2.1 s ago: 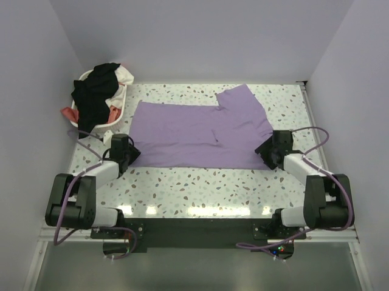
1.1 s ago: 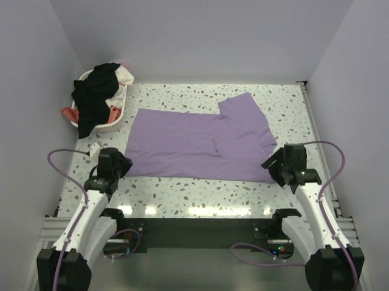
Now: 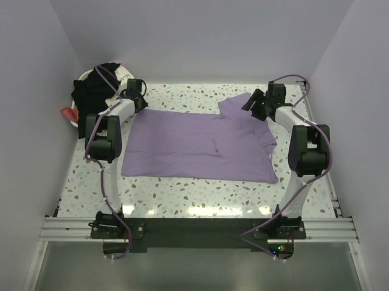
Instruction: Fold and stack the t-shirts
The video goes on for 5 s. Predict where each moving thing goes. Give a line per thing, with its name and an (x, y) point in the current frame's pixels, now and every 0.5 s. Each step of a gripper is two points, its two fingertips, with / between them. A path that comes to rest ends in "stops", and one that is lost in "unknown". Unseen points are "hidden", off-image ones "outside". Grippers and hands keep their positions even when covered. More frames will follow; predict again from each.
purple t-shirt: (203, 143) (203, 143) (203, 143) (203, 143) (203, 143) (203, 143) (203, 143) (202, 144) (201, 147) (200, 151) (200, 153)
robot's left gripper: (138, 108)/(142, 105) (138, 109)/(141, 107) (140, 108)/(140, 108) (140, 108)/(140, 108) (141, 107)/(141, 107) (141, 107)/(141, 107) (140, 108)/(140, 108) (137, 107)/(137, 107) (134, 114)/(134, 114) (130, 121)/(130, 121) (128, 126)/(128, 126)
robot's right gripper: (243, 108)/(252, 114) (243, 99)/(252, 105) (243, 95)/(253, 100) (245, 94)/(256, 97) (247, 98)/(251, 99) (250, 100)/(250, 100) (256, 90)/(256, 90) (259, 104)/(259, 104) (268, 108)/(268, 108) (273, 122)/(273, 122) (272, 134)/(272, 134)

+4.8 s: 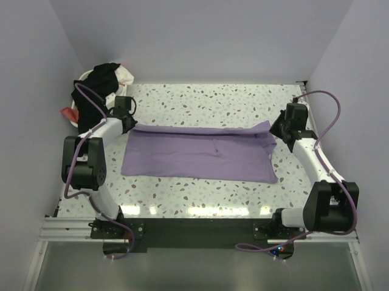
robot's left gripper: (128, 126)/(128, 126) (127, 130)/(127, 130) (126, 139)/(126, 139) (120, 146)/(126, 140) (135, 139)/(142, 133) (140, 141)/(148, 137) (139, 142)/(148, 139) (140, 145)/(148, 142) stops
robot's right gripper: (273, 128)/(273, 128) (271, 138)/(271, 138) (270, 145)/(270, 145) (264, 148)/(272, 153) (245, 134)/(254, 137) (236, 137)/(245, 139) (236, 137)/(240, 138) (237, 145)/(238, 145) (233, 156)/(233, 156) (228, 158)/(229, 158) (226, 159)/(227, 160)

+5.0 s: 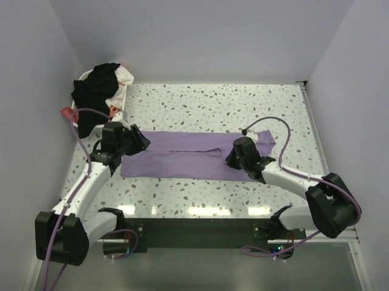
robot's left gripper: (141, 145)/(149, 142) (169, 156)/(178, 155) (214, 149)/(223, 151) (220, 151)/(230, 155) (223, 154)/(230, 156) (224, 158)/(226, 159) (222, 158)/(229, 161) (221, 163)/(228, 165) (223, 165)/(224, 165) (223, 164)/(223, 164) (215, 163)/(221, 165)
robot's right gripper: (226, 159)/(227, 160) (240, 148)/(250, 151) (258, 144)/(268, 148) (260, 149)/(266, 151) (261, 156)/(263, 157) (260, 165)/(261, 166) (259, 167)/(265, 170) (256, 165)/(262, 169) (255, 171)/(260, 174) (256, 173)/(261, 176) (256, 175)/(260, 177)

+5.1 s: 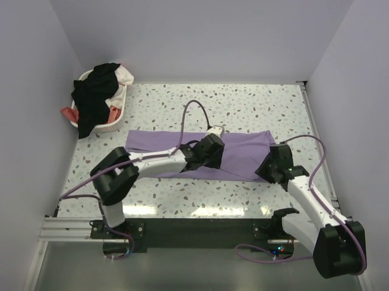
purple t-shirt: (199, 155) (199, 155) (199, 155) (203, 158) (206, 161) (210, 163) (213, 165) (215, 167) (215, 169) (216, 170) (213, 157)
robot's left gripper: (211, 159)/(220, 161) (190, 156)/(193, 156) (185, 164)/(187, 164) (202, 173)/(204, 173) (226, 179)/(230, 179) (197, 177)/(203, 178) (187, 193)/(191, 194) (198, 208)/(202, 209) (192, 206)/(198, 208) (185, 190)/(191, 191) (181, 181)/(188, 181)
robot's right gripper: (256, 172)/(260, 175) (246, 158)/(251, 161) (243, 161)/(248, 164) (240, 141)/(245, 143) (226, 118)/(234, 120) (228, 116)/(238, 117) (223, 128)/(232, 129) (225, 134)/(235, 134) (225, 133)/(234, 133) (214, 132)/(222, 132) (206, 122)/(215, 122)

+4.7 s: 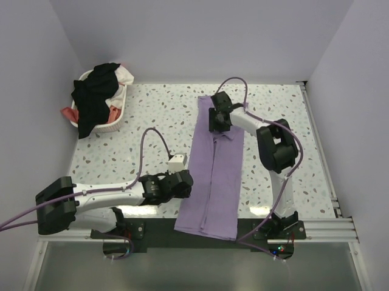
purple t-shirt: (215, 169) (211, 146) (211, 143) (211, 143) (212, 143) (212, 143) (212, 143) (212, 143) (212, 143) (212, 144) (210, 152)
robot's left gripper: (183, 187)/(190, 188) (180, 178)/(187, 178) (183, 176)/(191, 176) (201, 185)/(205, 186) (209, 191)/(213, 192) (205, 185)/(212, 187) (177, 186)/(185, 187) (179, 192)/(186, 192) (184, 193)/(188, 193) (187, 200)/(187, 200) (185, 210)/(185, 210)
robot's right gripper: (212, 131)/(220, 131) (202, 111)/(211, 111) (206, 108)/(220, 109) (228, 143)/(237, 144) (235, 174)/(244, 175) (234, 186)/(243, 187) (235, 194)/(243, 196) (234, 197)/(242, 199) (232, 199)/(239, 201) (234, 203)/(235, 203) (234, 206)/(234, 206)

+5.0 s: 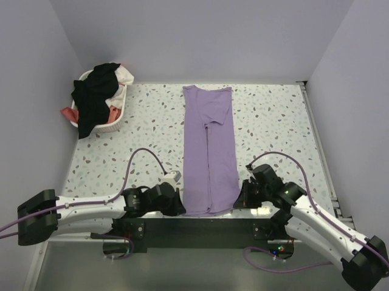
purple t-shirt: (210, 153) (209, 138) (209, 130) (209, 128) stops
robot's left gripper: (185, 210)/(185, 210) (190, 175)/(191, 175) (194, 141)/(195, 141) (190, 128)/(190, 128) (188, 126)/(189, 126) (187, 119)/(190, 118) (206, 125)/(207, 124) (205, 125)/(206, 125) (205, 125)/(206, 125) (199, 121)/(202, 120) (181, 128)/(189, 126)
robot's right gripper: (234, 206)/(235, 206) (228, 172)/(229, 172) (223, 136)/(223, 136) (228, 129)/(228, 129) (229, 124)/(231, 125) (224, 120)/(229, 122) (216, 123)/(219, 124) (217, 125)/(220, 125) (230, 122)/(233, 123) (232, 123)/(236, 125) (236, 136)/(242, 138)

